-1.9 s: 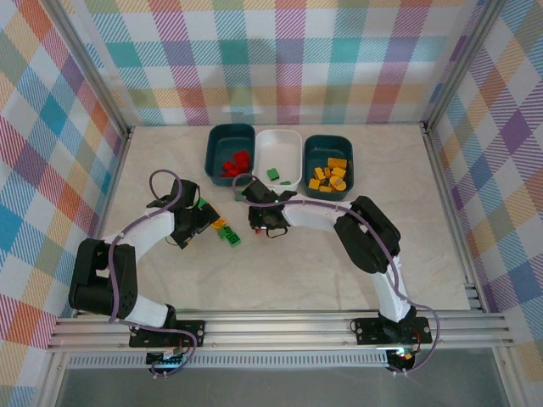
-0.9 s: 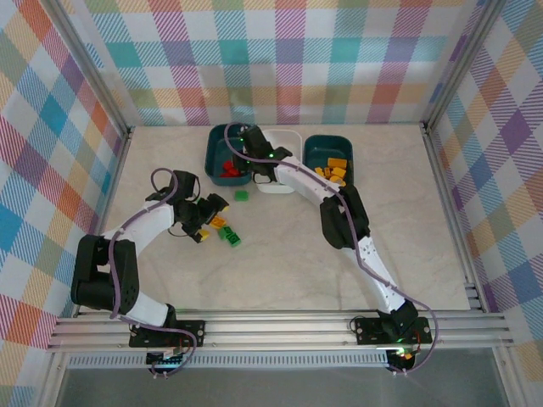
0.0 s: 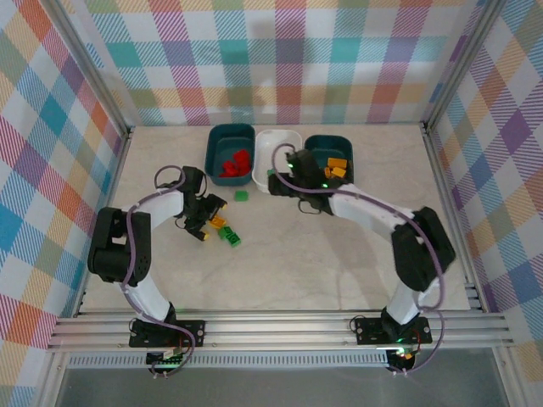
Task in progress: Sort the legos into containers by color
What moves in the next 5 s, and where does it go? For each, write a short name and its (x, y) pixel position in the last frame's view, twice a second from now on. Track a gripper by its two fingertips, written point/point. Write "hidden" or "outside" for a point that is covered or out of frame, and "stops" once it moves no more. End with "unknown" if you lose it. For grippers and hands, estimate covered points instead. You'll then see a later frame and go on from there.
orange lego brick: (218, 223) (218, 221) (219, 219) (225, 190) (292, 171) (320, 164) (326, 170) stops
robot's left gripper: (208, 233)/(222, 211) (210, 233)/(219, 218) (210, 230)/(216, 223) (213, 193)/(219, 186) (290, 162)/(298, 158) (320, 152)/(329, 149) (318, 168)/(335, 161) (264, 168)/(287, 161) (200, 219)/(220, 206) (201, 216)/(215, 207) (217, 203)/(222, 200)
robot's right gripper: (274, 181)/(295, 180) (307, 202)/(328, 205) (316, 198)/(337, 201) (330, 202)/(350, 206) (347, 213)/(364, 223) (347, 212)/(364, 224) (348, 208)/(365, 220) (344, 211)/(361, 223) (339, 214)/(355, 225) stops

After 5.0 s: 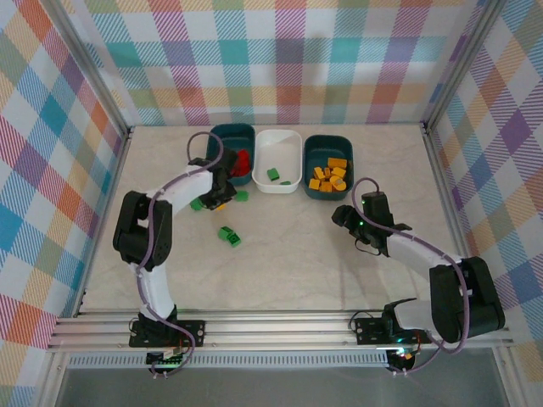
orange lego brick: (219, 204) hidden hidden hidden (328, 169) stops
green lego brick: (198, 203) (198, 203) (198, 203) (198, 203) (198, 203) (197, 203) (196, 203) (207, 199) (238, 186) (269, 174) (288, 167)
robot's left gripper: (216, 203)/(221, 201) (298, 154)/(304, 152) (323, 169)/(335, 166) (299, 161)/(322, 157) (190, 208)/(209, 191) (188, 214)/(206, 200) (189, 215)/(199, 206) (219, 187)/(228, 180) (272, 164)/(283, 158) (260, 164)/(281, 155) (212, 240)/(229, 223)

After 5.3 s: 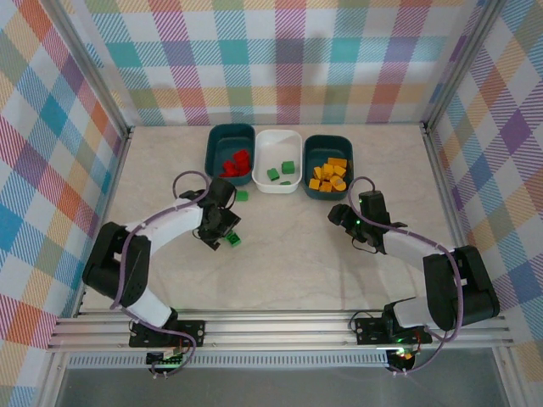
green lego brick: (225, 232) (225, 232) hidden (287, 175) (289, 176) stops
green lego brick: (241, 196) (241, 196) (241, 196) (241, 196) (241, 196) hidden hidden hidden hidden (283, 174) (283, 174)
robot's left gripper: (218, 242)/(232, 226) (219, 241)/(227, 232) (225, 217)/(231, 210) (269, 170)/(276, 164) (265, 174)/(285, 164) (232, 199)/(253, 201) (234, 196)/(252, 198) (237, 198)/(247, 199) (266, 164)/(277, 164) (272, 169)/(293, 168) (227, 215)/(251, 205)

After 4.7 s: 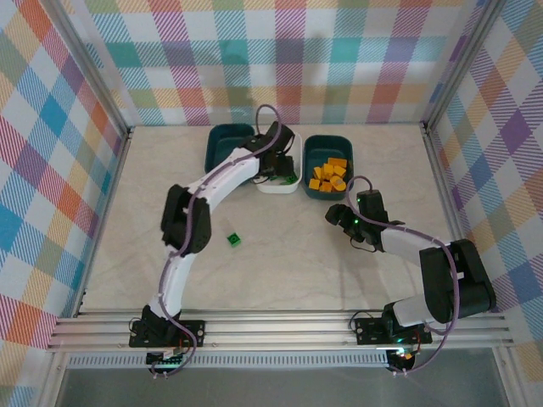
green lego brick: (233, 240) (233, 240) (239, 236) (269, 184) (279, 171) stops
robot's left gripper: (263, 172)/(286, 170) (221, 243)/(242, 234) (234, 241)/(241, 239) (264, 179)/(271, 177) (281, 171)/(288, 169) (276, 171)/(294, 167) (237, 159)/(264, 157) (177, 182)/(212, 174) (151, 217)/(182, 211) (172, 203)/(200, 200) (174, 203)/(202, 201)
robot's right gripper: (329, 215)/(345, 226) (325, 217)/(341, 228) (325, 216)/(340, 227) (326, 216)/(341, 227) (326, 216)/(341, 227) (326, 216)/(341, 227) (316, 205)/(337, 212) (308, 185)/(336, 185) (342, 201)/(371, 193) (355, 199)/(385, 196) (362, 193)/(390, 193)

